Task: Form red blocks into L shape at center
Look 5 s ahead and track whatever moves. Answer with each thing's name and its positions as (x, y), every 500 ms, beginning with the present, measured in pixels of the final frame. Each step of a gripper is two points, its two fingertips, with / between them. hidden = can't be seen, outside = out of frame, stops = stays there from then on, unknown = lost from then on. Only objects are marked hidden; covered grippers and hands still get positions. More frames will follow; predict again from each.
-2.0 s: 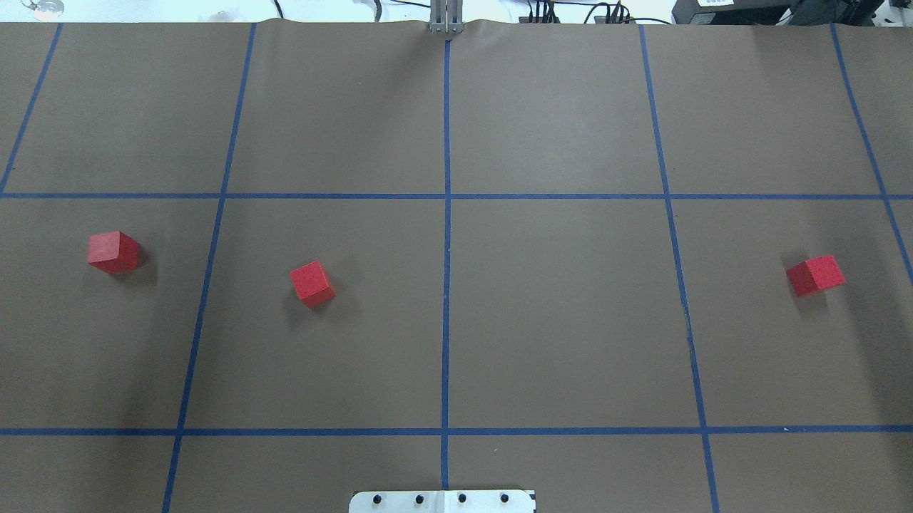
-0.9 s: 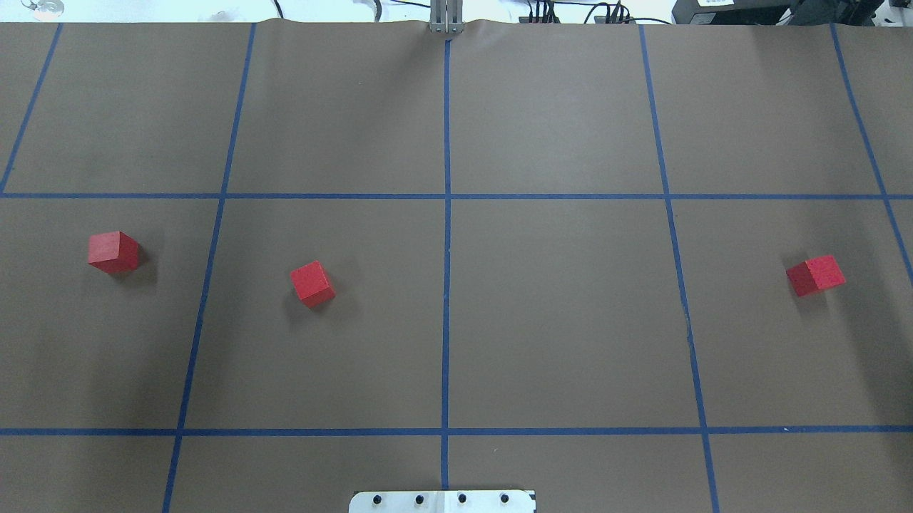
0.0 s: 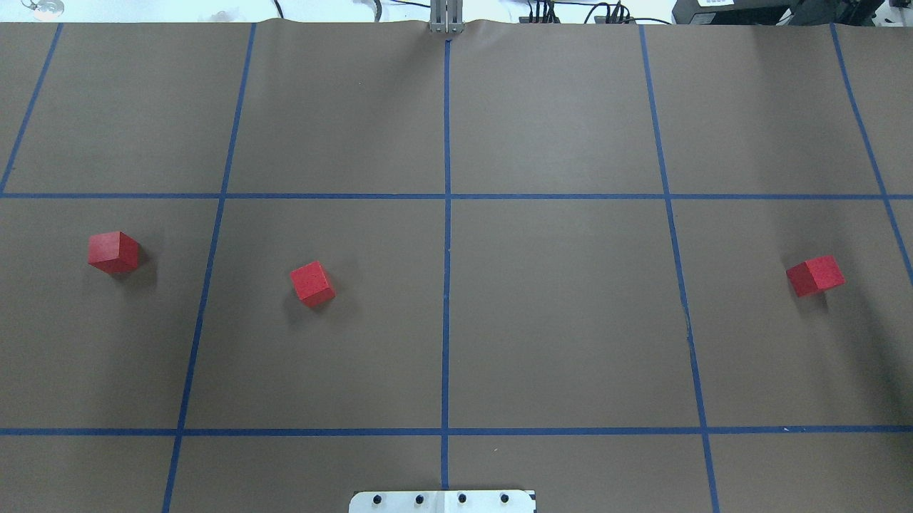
red block: (815, 275) (815, 275) (815, 275) (815, 275) (815, 275) (800, 268) (766, 250) (679, 211) (546, 236) (473, 276) (448, 296)
robot's right gripper: outside (798, 188)/(843, 178) (807, 240)/(855, 230) (806, 259)/(854, 248) (795, 270)/(843, 258) (789, 277)/(835, 264) (758, 257)/(784, 248) (659, 210)/(687, 202) (530, 227)/(561, 227) (456, 270)/(487, 272) (434, 291)/(465, 292)

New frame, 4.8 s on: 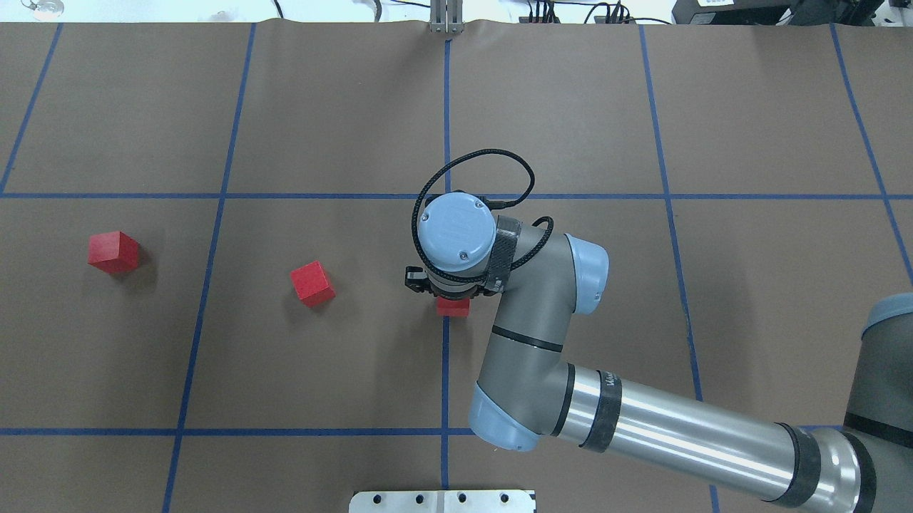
robot's left gripper: outside outside outside outside outside/(35, 139) (142, 203)/(196, 197) (240, 269)/(294, 256) (286, 288)/(339, 272) (286, 291)/(338, 277) (282, 291)/(335, 283) (290, 290)/(333, 284)
robot's right gripper: (439, 289)/(470, 291) (426, 289)/(457, 291) (413, 286)/(465, 287) (431, 221)/(488, 224) (543, 142)/(601, 139) (690, 116)/(745, 104) (791, 126)/(843, 110) (809, 135)/(861, 119) stops

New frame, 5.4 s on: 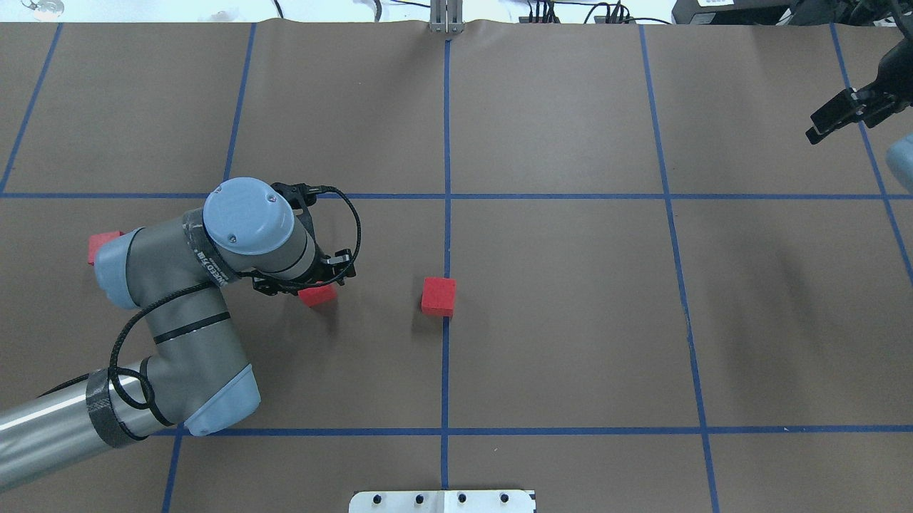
red block: (314, 285) (314, 285) (314, 285) (314, 285) (314, 284) (326, 277) (355, 262) (384, 247) (422, 234) (439, 233) (439, 238)
robot's left gripper: (298, 289)/(339, 280) (294, 284)/(336, 275) (291, 282)/(333, 275) (292, 282)/(333, 276) (294, 283)/(334, 277) (298, 281)/(329, 276) (300, 271)/(332, 266) (359, 244)/(391, 241) (408, 226)/(440, 226) (426, 227)/(458, 230) (426, 228)/(457, 233)

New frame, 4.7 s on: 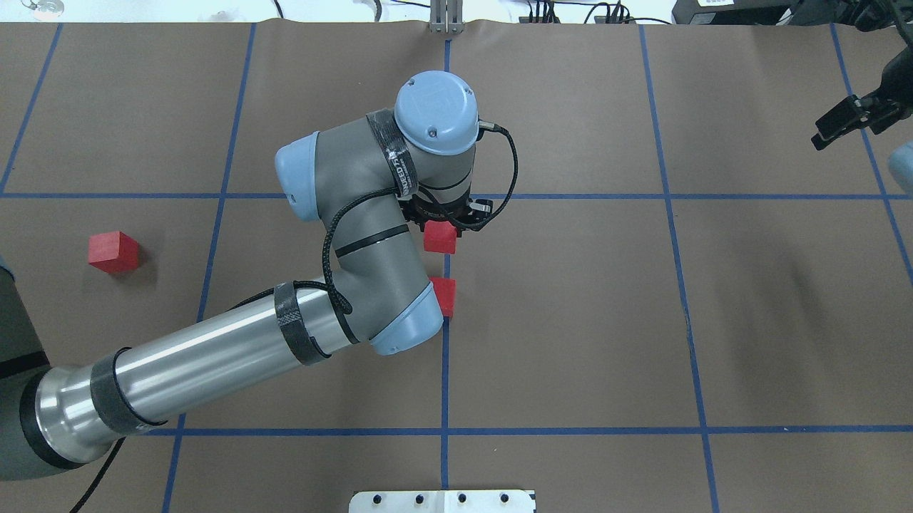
red block: (439, 235) (441, 242) (446, 253) (445, 257) (445, 261) (443, 264) stops
robot's left gripper: (426, 227)/(457, 231) (427, 233)/(458, 238) (432, 245)/(463, 249) (432, 248)/(462, 252) (431, 253)/(461, 257) (431, 256)/(461, 260) (428, 261)/(458, 264) stops

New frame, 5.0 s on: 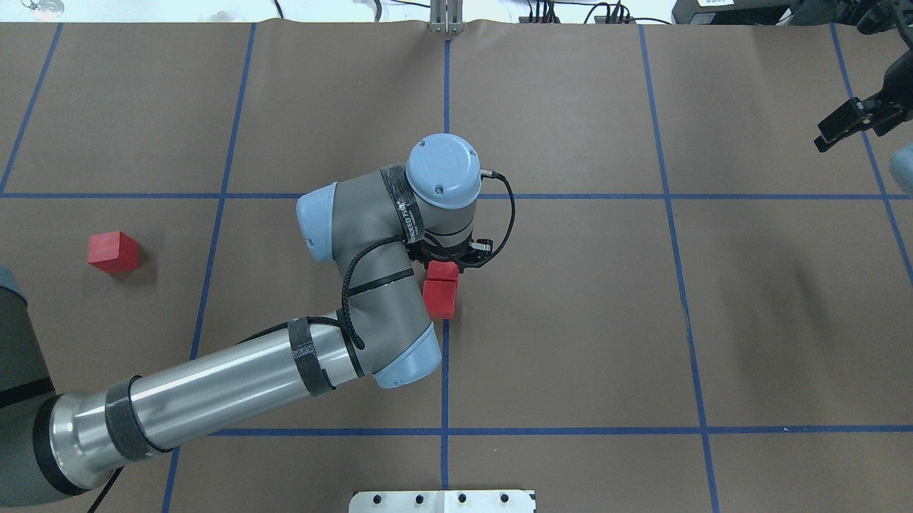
robot's left gripper: (429, 264)/(459, 267) (429, 264)/(459, 267) (428, 264)/(458, 268) (427, 265)/(456, 268) (427, 265)/(457, 268) (418, 263)/(466, 269) (423, 258)/(476, 264) (390, 238)/(450, 242) (236, 216)/(297, 224) (89, 201)/(151, 216) (67, 215)/(127, 219)

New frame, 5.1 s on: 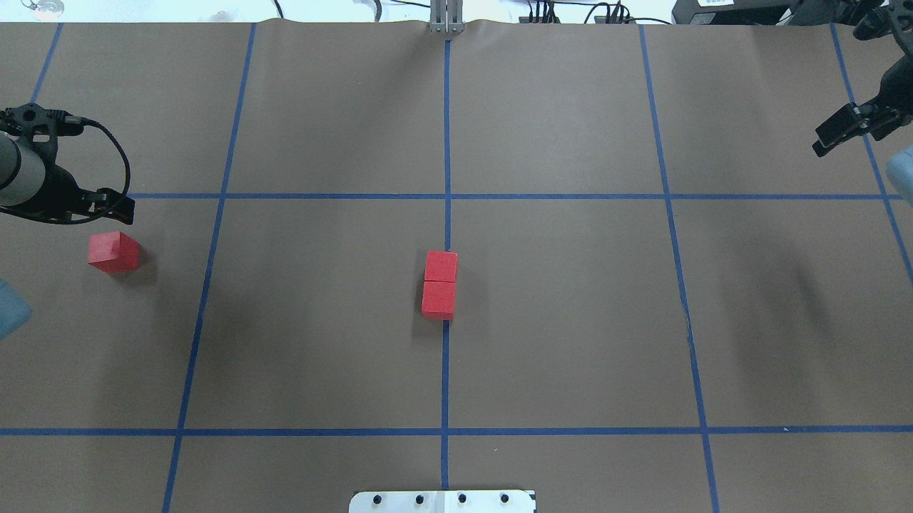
red block: (114, 252) (114, 252) (114, 252) (114, 252) (114, 252) (116, 252) (120, 251) (156, 229) (249, 180) (279, 191) (304, 207)
robot's left gripper: (70, 216)/(128, 219) (71, 224)/(128, 223) (71, 229)/(126, 227) (79, 238)/(133, 236) (91, 243)/(141, 243) (100, 249)/(140, 249) (103, 251)/(138, 251) (142, 227)/(172, 228) (238, 170)/(262, 185) (282, 173)/(304, 192) (309, 200)/(325, 226)

